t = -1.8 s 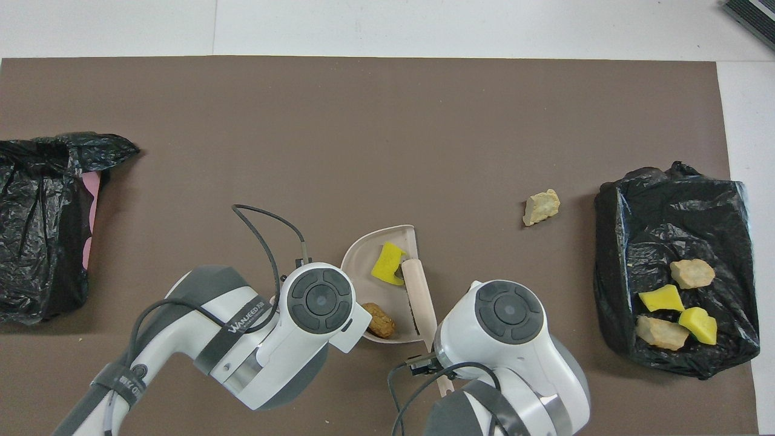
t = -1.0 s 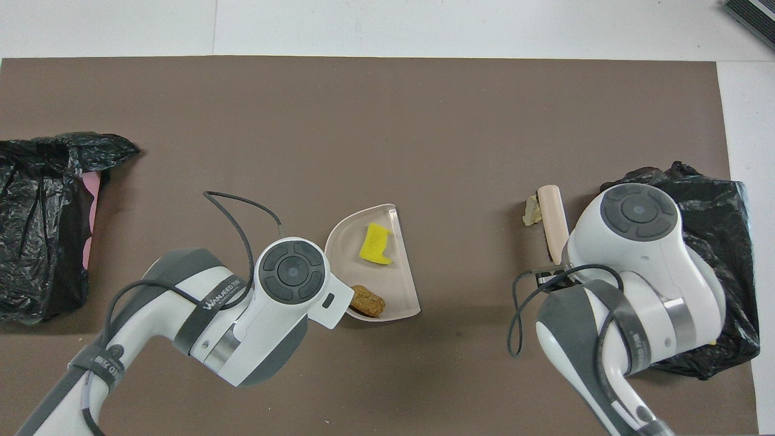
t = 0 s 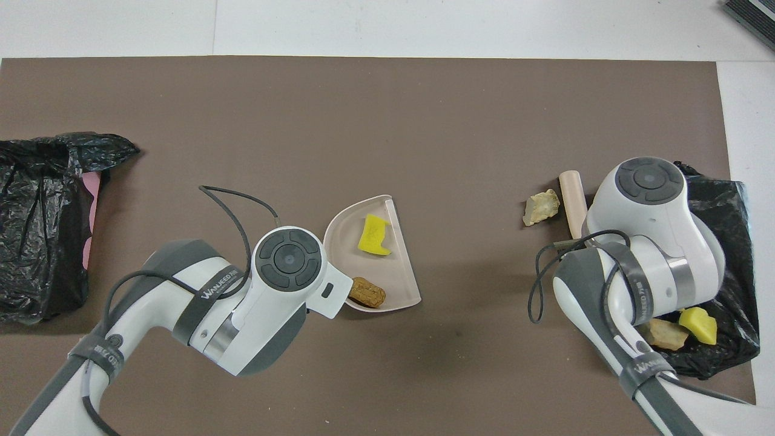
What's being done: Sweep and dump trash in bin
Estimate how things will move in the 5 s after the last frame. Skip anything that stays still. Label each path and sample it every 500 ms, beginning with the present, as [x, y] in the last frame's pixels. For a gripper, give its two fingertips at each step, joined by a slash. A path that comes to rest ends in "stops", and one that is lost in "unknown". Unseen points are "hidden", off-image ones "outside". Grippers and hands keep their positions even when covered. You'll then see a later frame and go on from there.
beige dustpan: [356, 258] [356, 258] [356, 258] [348, 253] [309, 231] [249, 215] [169, 215] [62, 235] [4, 233] hidden hidden
beige hand brush: [582, 234] [513, 264] [459, 286] [442, 283] [440, 301] [418, 352] [402, 380] [386, 382] [380, 380] [385, 378] [387, 377]
yellow sponge piece: [374, 235] [374, 235] [374, 235] [367, 230] [333, 209] [280, 194] [205, 196] [98, 214] [12, 210] hidden hidden
brown nugget: [366, 292] [366, 292] [366, 292] [357, 287] [318, 266] [255, 251] [168, 253] [58, 274] hidden hidden hidden
pale tan scrap: [541, 207] [471, 239] [418, 267] [390, 277] [354, 259] [294, 249] [210, 255] [101, 276] [19, 271] [17, 279] [24, 284]
robot's left gripper: [293, 285]/[289, 270] [293, 285]/[289, 270] [293, 286]/[289, 271] [289, 282]/[285, 267] [249, 252]/[246, 237] [175, 223]/[175, 207] [82, 215]/[86, 197] outside outside outside outside
robot's right gripper: [597, 267]/[583, 268] [532, 292]/[520, 295] [471, 323]/[459, 328] [456, 321]/[444, 325] [469, 319]/[455, 321] [429, 399]/[415, 400] [413, 417]/[399, 418] [394, 419]/[381, 420] [390, 421]/[376, 422] [395, 416]/[367, 416] [426, 377]/[372, 370]

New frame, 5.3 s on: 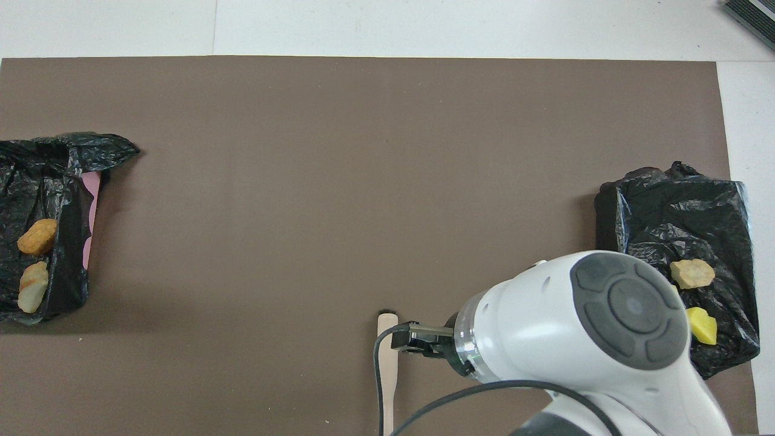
beige dustpan: hidden hidden hidden hidden [0, 218] [15, 215] [105, 218] [210, 222] [314, 225] [364, 216] [376, 215]
robot's left gripper: outside outside outside outside outside outside [5, 261]/outside [160, 283]/[146, 270] [282, 293]/[265, 285] [356, 276]/[340, 273] [380, 271]/[365, 270]
robot's right gripper: [470, 356]/[409, 345] [515, 321]/[455, 303] [612, 265]/[549, 261] [681, 210]/[609, 207] [713, 196]/[644, 190] [720, 213]/[652, 207] [723, 211]/[654, 206] [733, 205]/[662, 200] [728, 203]/[658, 202] [726, 204]/[657, 205] [725, 205]/[656, 209]

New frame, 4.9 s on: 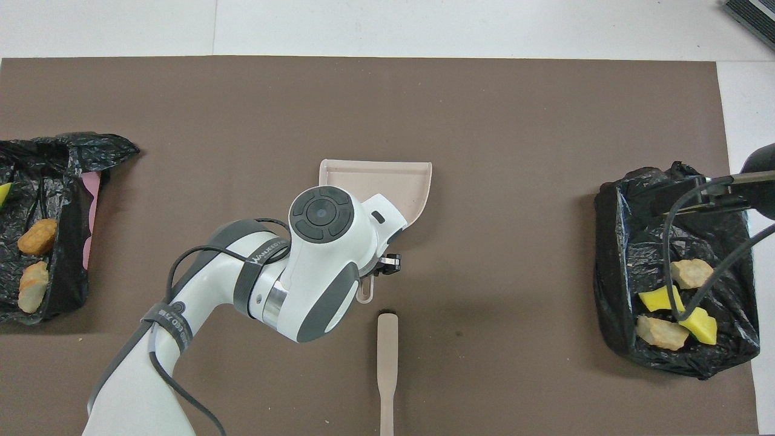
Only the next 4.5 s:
robot's left gripper: [375, 269]/[360, 268] [389, 265]/[351, 264] [329, 217]/[283, 226] [254, 189]/[207, 194] [176, 183]/[126, 182] [125, 186]/[67, 186] [94, 202]/[31, 202] [75, 215]/[7, 215] [68, 217]/outside [69, 218]/outside

